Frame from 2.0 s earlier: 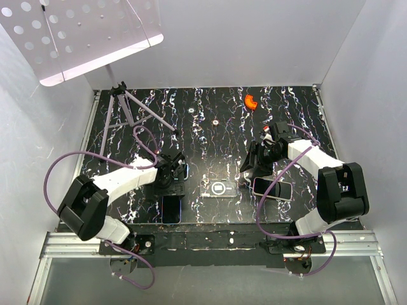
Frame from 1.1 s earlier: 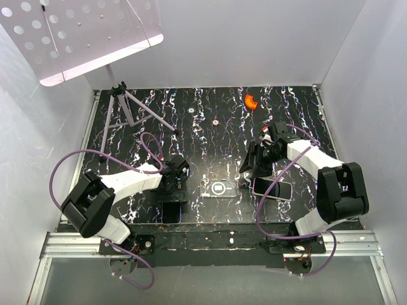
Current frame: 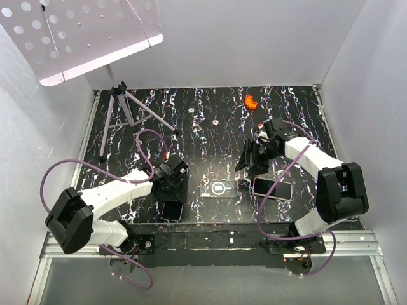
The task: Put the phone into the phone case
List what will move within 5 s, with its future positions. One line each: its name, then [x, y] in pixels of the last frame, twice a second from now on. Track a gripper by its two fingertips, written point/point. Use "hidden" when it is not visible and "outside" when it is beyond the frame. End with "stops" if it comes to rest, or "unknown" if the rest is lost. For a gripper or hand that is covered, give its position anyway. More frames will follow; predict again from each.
black phone: [174, 207] [182, 206] [190, 204] [194, 203] [195, 203] [195, 202] [204, 194] [220, 177] [231, 175] [228, 175] [223, 178]
robot's left gripper: [166, 200]/[183, 201] [176, 195]/[192, 200] [184, 194]/[199, 202] [187, 195]/[202, 204] [188, 195]/[202, 204] [185, 192]/[202, 202] [180, 184]/[203, 192] [179, 185]/[202, 188] [181, 189]/[200, 187] [188, 191]/[202, 184] [193, 190]/[205, 182]
robot's right gripper: [236, 169]/[247, 174] [226, 168]/[236, 172] [207, 181]/[214, 184] [199, 188]/[204, 191] [199, 191]/[199, 191] [199, 190]/[199, 190] [206, 184]/[206, 184] [226, 170]/[226, 170] [241, 170]/[241, 170] [238, 170]/[238, 170] [228, 173]/[228, 173]

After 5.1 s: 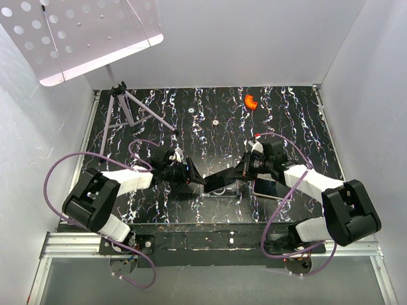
black phone: [221, 180] [219, 182] [217, 183] [215, 185] [214, 185] [211, 187] [203, 197] stops
clear phone case: [219, 188] [218, 188] [217, 188] [216, 189] [215, 189] [213, 191] [205, 201] stops
robot's left gripper: [194, 191]/[205, 183] [196, 190]/[207, 182] [199, 192]/[210, 185] [194, 192]/[209, 184] [197, 187]/[212, 179] [195, 187]/[211, 181] [186, 177]/[201, 174] [192, 190]/[202, 188] [186, 194]/[203, 189] [179, 205]/[192, 198] [186, 206]/[197, 200]
robot's right gripper: [228, 176]/[228, 176] [227, 179]/[227, 179] [224, 180]/[224, 180] [223, 182]/[223, 182] [223, 183]/[223, 183] [221, 183]/[221, 183] [212, 194]/[212, 194] stops

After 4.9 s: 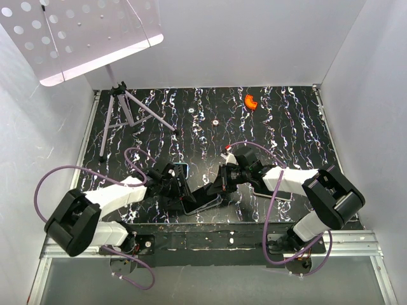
black phone: [200, 198] [203, 193] [204, 190] [202, 188] [201, 187] [200, 187] [201, 188] stops
clear phone case: [202, 203] [205, 197] [205, 193] [203, 192] stops
robot's left gripper: [184, 207]/[195, 201] [191, 201]/[202, 194] [189, 193]/[199, 189] [204, 189]/[205, 189] [197, 196]/[197, 196] [194, 194]/[194, 194] [191, 193]/[191, 193] [194, 196]/[195, 195] [196, 196]/[196, 196] stops
robot's right gripper: [210, 192]/[210, 192] [216, 188]/[216, 188] [213, 184]/[213, 184] [212, 184]/[212, 184] [209, 183]/[209, 183] [209, 183]/[209, 183] [209, 183]/[210, 183] [210, 184]/[217, 185] [208, 186]/[217, 185] [206, 187]/[218, 185] [208, 190]/[221, 187]

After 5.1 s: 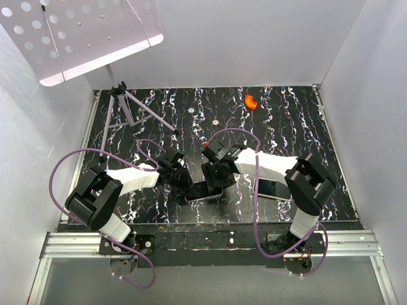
robot's left gripper: [198, 195]/[198, 195] [197, 195]/[197, 195] [194, 194]/[195, 194] [196, 193]/[197, 192] [201, 192]/[202, 192] [201, 192]/[202, 192] [205, 194]/[206, 194] stops
robot's right gripper: [210, 191]/[223, 187] [223, 181]/[236, 181] [228, 187]/[238, 191] [224, 189]/[232, 194] [222, 191]/[228, 194] [221, 192]/[222, 192] [218, 194]/[218, 194] [214, 193]/[219, 194] [221, 191]/[227, 193] [217, 195]/[220, 197] [215, 196]/[218, 196]

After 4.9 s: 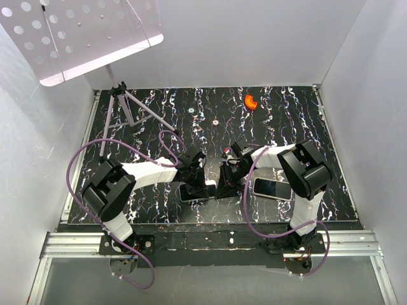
robot's left gripper: [207, 196]/[207, 196] [206, 196]/[206, 196] [204, 196]/[205, 196] [202, 195]/[202, 195] [202, 189]/[203, 189] [206, 186]/[206, 186] [207, 186]/[208, 186] [208, 186]/[209, 186] [209, 184]/[210, 184] [192, 181]/[199, 179] [171, 187]/[180, 183]
robot's right gripper: [215, 195]/[218, 196] [215, 197]/[217, 197] [211, 193]/[222, 195] [218, 184]/[227, 188] [215, 182]/[219, 184] [214, 181]/[217, 182] [214, 182]/[216, 182] [213, 183]/[215, 183] [213, 183]/[215, 183] [214, 182]/[222, 182] [218, 186]/[226, 187]

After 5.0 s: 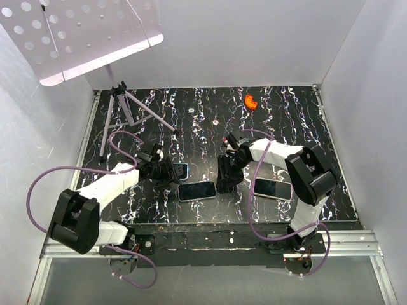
robot's left gripper: [171, 187]/[180, 183] [174, 191]/[178, 189] [178, 189]/[181, 187] [180, 189]/[184, 187] [177, 184]/[189, 180] [165, 171]/[183, 163] [148, 165]/[161, 153] [130, 154]/[147, 145] [110, 161]/[130, 151] [112, 158]/[134, 151] [119, 161]/[141, 157]
robot's right gripper: [218, 186]/[226, 187] [214, 188]/[222, 189] [214, 191]/[217, 191] [214, 192]/[218, 191] [214, 185]/[227, 182] [227, 170]/[241, 173] [254, 154]/[268, 161] [273, 151]/[288, 158] [279, 158]/[296, 163] [278, 159]/[297, 160] [278, 151]/[297, 151]

